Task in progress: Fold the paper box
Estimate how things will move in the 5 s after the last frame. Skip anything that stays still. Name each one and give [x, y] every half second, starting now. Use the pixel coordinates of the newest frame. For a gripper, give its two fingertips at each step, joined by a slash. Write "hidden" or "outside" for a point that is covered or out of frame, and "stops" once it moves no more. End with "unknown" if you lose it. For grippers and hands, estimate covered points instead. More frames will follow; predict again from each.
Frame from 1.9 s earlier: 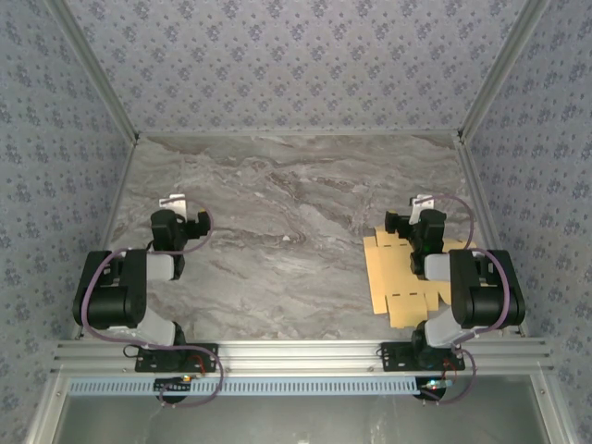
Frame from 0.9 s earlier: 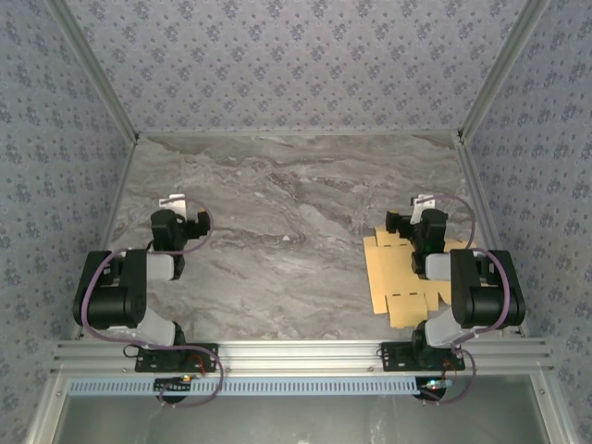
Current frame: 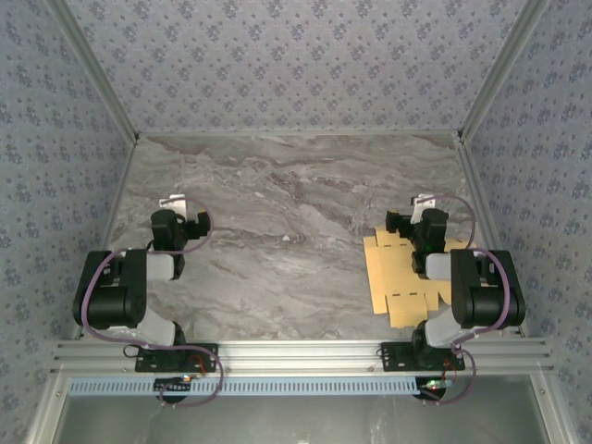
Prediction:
yellow paper box: [416, 274] [416, 274] [416, 274] [416, 274] [415, 276] [407, 273] [402, 270] [401, 271] [399, 269] [383, 250] [350, 231]
robot's left gripper: [169, 211]/[200, 209] [169, 210]/[200, 208] [183, 206]/[213, 194] [215, 253]/[242, 243] [224, 256]/[251, 248] [225, 252]/[253, 243] [226, 245]/[253, 237] [238, 249]/[263, 240] [238, 251]/[263, 242] [239, 247]/[264, 239] [258, 203]/[273, 203]
robot's right gripper: [393, 213]/[424, 213] [432, 177]/[467, 194] [406, 240]/[433, 262] [398, 216]/[421, 227] [391, 225]/[404, 233] [382, 224]/[386, 228] [364, 215]/[369, 220] [375, 226]/[382, 232] [367, 232]/[371, 236] [355, 218]/[355, 218] [310, 190]/[310, 190]

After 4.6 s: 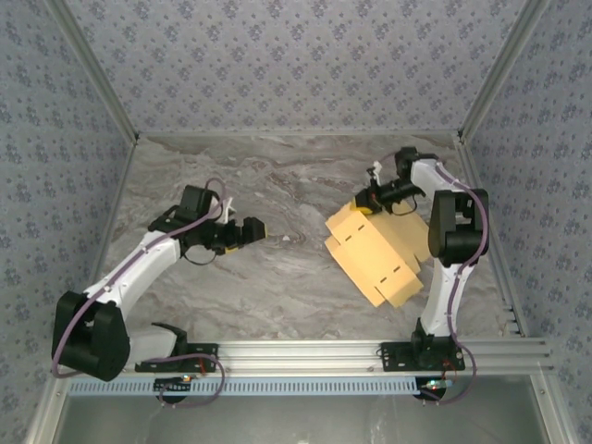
yellow paper box: [379, 246] [346, 229] [322, 219] [303, 215] [254, 193] [260, 205] [266, 213] [266, 213] [266, 213] [271, 217] [282, 231]
robot's left gripper: [242, 241]/[265, 233] [262, 200]/[275, 201] [288, 205]/[295, 208] [288, 208]/[288, 208] [245, 191]/[246, 191] [287, 221]/[308, 235] [223, 198]/[255, 195] [198, 239]/[224, 222] [224, 245]/[240, 232] [235, 225]/[236, 224] [243, 212]/[243, 212]
robot's right gripper: [351, 209]/[351, 209] [307, 191]/[307, 191] [299, 192]/[299, 192] [305, 184]/[310, 183] [376, 157]/[389, 162] [397, 182]/[410, 191] [339, 217]/[353, 222] [294, 233]/[307, 242] [282, 230]/[295, 240] [320, 208]/[334, 216] [332, 196]/[347, 190]

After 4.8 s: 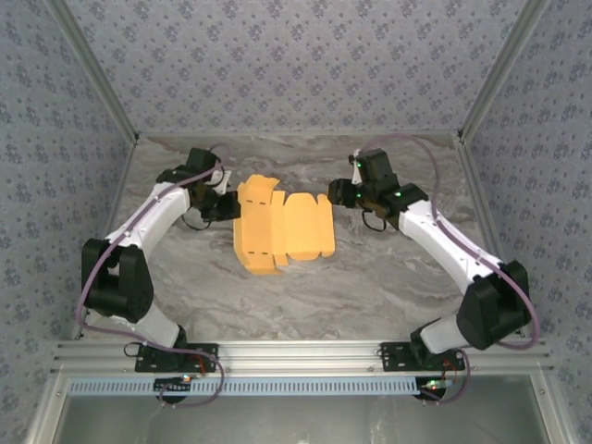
yellow paper box: [280, 226] [286, 240] [287, 248] [305, 249] [313, 234] [313, 227] [317, 220] [319, 216] [321, 213] [322, 212] [326, 221]
robot's left gripper: [237, 214]/[237, 214] [253, 210]/[253, 210] [261, 210]/[262, 210] [255, 205]/[265, 216] [233, 218]/[258, 222] [249, 229]/[273, 229] [271, 223]/[271, 223] [271, 222]/[271, 222] [276, 220]/[276, 220] stops
robot's right gripper: [332, 193]/[347, 193] [317, 213]/[324, 199] [303, 202]/[305, 193] [315, 207]/[316, 206] [344, 201]/[344, 201] [351, 201]/[352, 201] [353, 203]/[362, 200] [331, 218]/[357, 203] [290, 227]/[314, 213] [303, 223]/[319, 219] [308, 205]/[328, 214]

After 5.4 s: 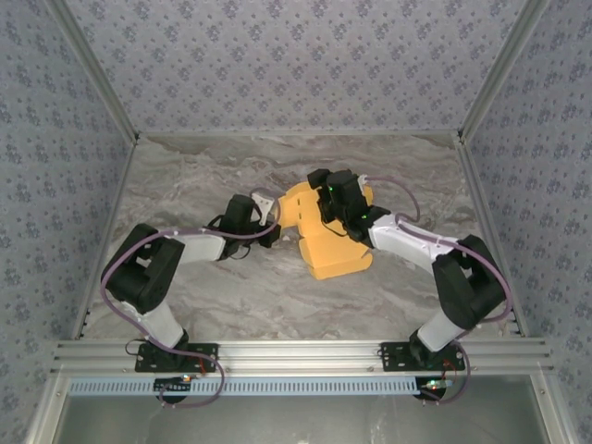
yellow paper box: [329, 228] [323, 229] [324, 231] [332, 237] [335, 233] [338, 232] [341, 234] [342, 237] [338, 241] [334, 248] [326, 253]
robot's left gripper: [281, 226]/[281, 226] [276, 228]/[276, 228] [270, 224]/[276, 225] [254, 216]/[273, 219] [254, 220]/[272, 224] [281, 220]/[293, 227] [299, 229]/[305, 234] [300, 225]/[308, 230] [301, 225]/[310, 230] [302, 222]/[311, 226] [308, 219]/[311, 220]
robot's right gripper: [312, 179]/[320, 201] [318, 172]/[321, 194] [317, 191]/[317, 192] [324, 201]/[324, 202] [329, 202]/[329, 203] [329, 204]/[329, 204] [329, 209]/[329, 209] [330, 210]/[330, 211] [326, 213]/[326, 214] [330, 223]/[330, 224] [330, 228]/[330, 234]

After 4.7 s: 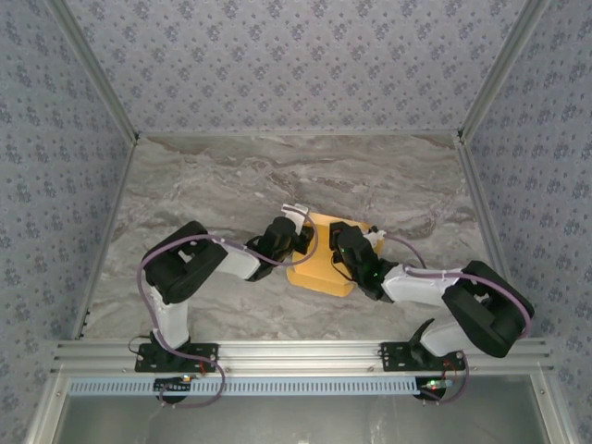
yellow paper box: [331, 252] [323, 253] [314, 251] [312, 254] [309, 258] [310, 258] [311, 257] [318, 256] [314, 252] [307, 247] [301, 242]
robot's left gripper: [306, 220]/[311, 222] [308, 219]/[310, 219] [303, 215]/[304, 216] [310, 223]/[311, 224] [311, 222]/[313, 224] [306, 223]/[311, 229] [306, 222]/[307, 223] [314, 218]/[315, 218] [316, 215]/[317, 215] [304, 212]/[305, 212] [285, 211]/[286, 212]
robot's right gripper: [331, 227]/[331, 227] [328, 229]/[330, 242] [344, 242]/[353, 254] [327, 212]/[342, 218] [309, 220]/[321, 223] [308, 216]/[319, 218] [309, 219]/[319, 221] [314, 216]/[324, 220] [317, 213]/[326, 217] [328, 209]/[344, 213] [358, 220]/[377, 214]

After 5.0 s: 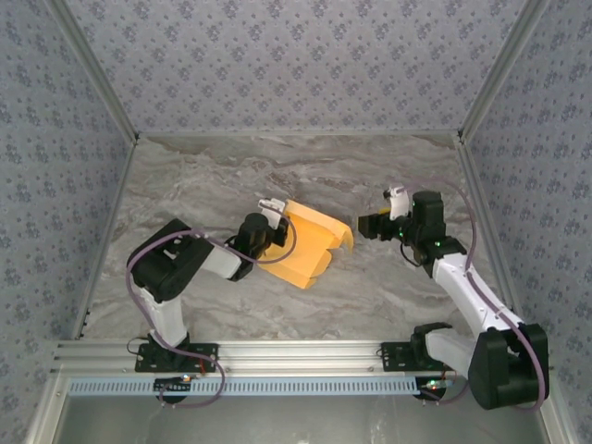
yellow paper box: [301, 242] [292, 238] [288, 236] [292, 235] [296, 235] [299, 237] [295, 236] [298, 233] [300, 232] [302, 231] [304, 229]
robot's left gripper: [285, 211]/[286, 211] [275, 201]/[276, 201] [276, 207]/[277, 207] [272, 204]/[273, 205] [273, 212]/[274, 212] [268, 216]/[269, 216] [263, 217]/[264, 217] [264, 216]/[265, 216] [260, 213]/[261, 213] [262, 211]/[270, 209] [263, 212]/[280, 205]
robot's right gripper: [358, 220]/[377, 213] [350, 231]/[365, 218] [328, 247]/[335, 233] [314, 231]/[322, 223] [319, 215]/[327, 212] [319, 211]/[320, 210] [312, 207]/[325, 205] [312, 202]/[320, 201] [313, 214]/[330, 207] [332, 222]/[349, 215] [351, 218]/[371, 224]

